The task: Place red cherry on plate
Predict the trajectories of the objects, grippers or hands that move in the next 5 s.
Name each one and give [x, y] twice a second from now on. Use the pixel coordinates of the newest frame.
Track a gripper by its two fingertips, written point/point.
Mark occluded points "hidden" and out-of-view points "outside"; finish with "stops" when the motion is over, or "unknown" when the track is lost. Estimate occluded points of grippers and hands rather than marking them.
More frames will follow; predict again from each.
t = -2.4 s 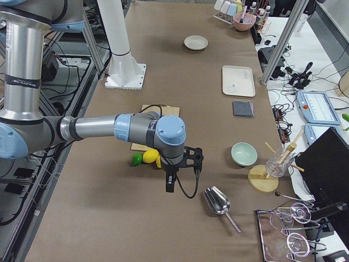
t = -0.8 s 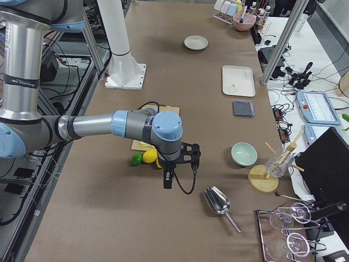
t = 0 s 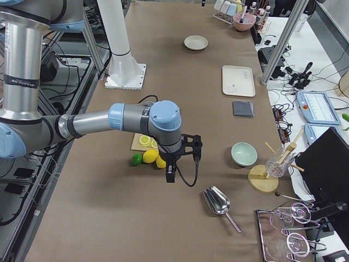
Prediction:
round cream plate: [196, 43] [196, 43] [196, 43] [196, 43] [196, 43] [198, 41] [204, 27] [199, 38] [192, 54] [186, 67] [182, 77]
robot's left gripper: [201, 2]/[201, 5] [201, 21]/[201, 24] [197, 35]/[197, 39] [196, 38]/[195, 41] [195, 39]/[195, 40] [197, 36]/[197, 36] [201, 24]/[201, 24] [202, 22]/[202, 22] [191, 47]/[191, 47] [181, 63]/[181, 63] [179, 70]/[179, 70]
robot's right gripper: [174, 159]/[172, 179] [174, 158]/[173, 179] [177, 157]/[177, 177] [180, 155]/[180, 176] [181, 155]/[181, 175] [180, 155]/[180, 175] [181, 154]/[181, 174] [182, 153]/[182, 173] [184, 152]/[185, 172] stops

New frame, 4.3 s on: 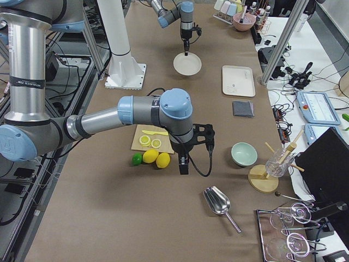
round cream plate: [187, 64] [183, 73] [181, 80] stops
robot's left gripper: [184, 58]/[184, 58] [179, 69]/[179, 69] [181, 68]/[182, 70] [192, 53]/[193, 57] [205, 25]/[205, 29] [209, 1]/[208, 5] outside stops
robot's right gripper: [185, 151]/[186, 172] [185, 150]/[186, 170] [186, 148]/[186, 168] [188, 147]/[187, 167] [188, 147]/[187, 167] [189, 145]/[188, 165] [184, 148]/[182, 168] [182, 146]/[179, 166] [186, 141]/[184, 161] [202, 118]/[202, 137] [196, 103]/[197, 120]

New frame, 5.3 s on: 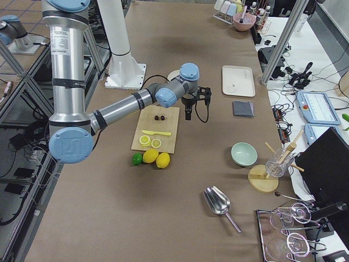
pair of dark red cherries: [159, 117] [159, 117] [159, 117] [160, 118] [161, 118] [161, 118] [170, 105] [180, 92] [179, 81] [174, 76] [174, 79]
robot's right gripper: [190, 106]/[189, 120] [179, 107]/[178, 119] [169, 109]/[168, 121] [163, 114]/[162, 125] [161, 114]/[160, 123] [163, 117]/[163, 120] [170, 112]/[170, 115] [183, 92]/[183, 94] [184, 72]/[184, 75] [176, 76]/[175, 78] [176, 79]/[176, 83]

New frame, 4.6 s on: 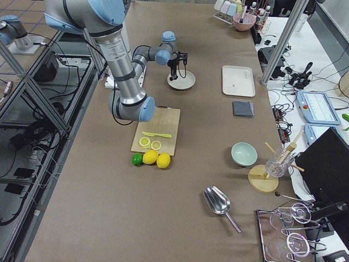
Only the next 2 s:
robot's right gripper: [175, 78]/[175, 81] [178, 78]/[177, 83] [190, 75]/[189, 84] [202, 89]/[202, 100] [204, 130]/[205, 144]

